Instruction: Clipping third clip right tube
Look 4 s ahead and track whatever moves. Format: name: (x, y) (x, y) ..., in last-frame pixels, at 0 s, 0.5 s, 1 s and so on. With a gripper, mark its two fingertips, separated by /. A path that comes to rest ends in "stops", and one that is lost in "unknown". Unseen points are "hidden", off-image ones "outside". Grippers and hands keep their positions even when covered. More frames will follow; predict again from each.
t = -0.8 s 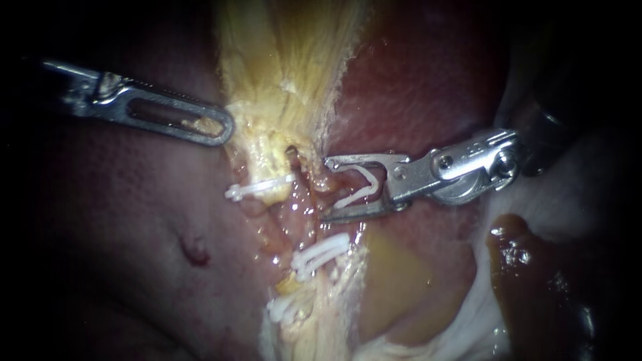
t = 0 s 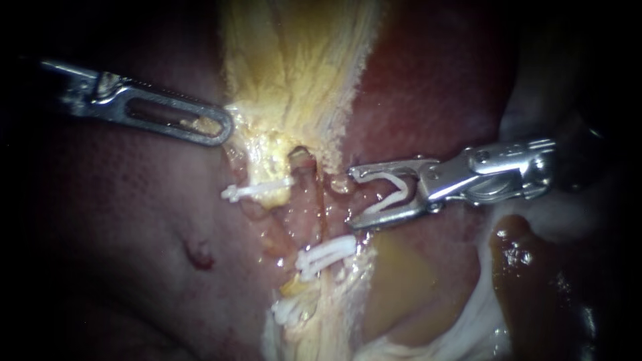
white surgical clip: (382, 197) (376, 201) (370, 206) (349, 203) (336, 197) (336, 201) (328, 207) (329, 200) (327, 194)
right gripper: (349, 170)/(352, 227) (344, 175)/(346, 231) (339, 180)/(339, 236) (316, 181)/(318, 232) (299, 176)/(304, 222) (294, 182)/(305, 228) (284, 186)/(296, 235) (285, 187)/(295, 225) (284, 191)/(288, 205)

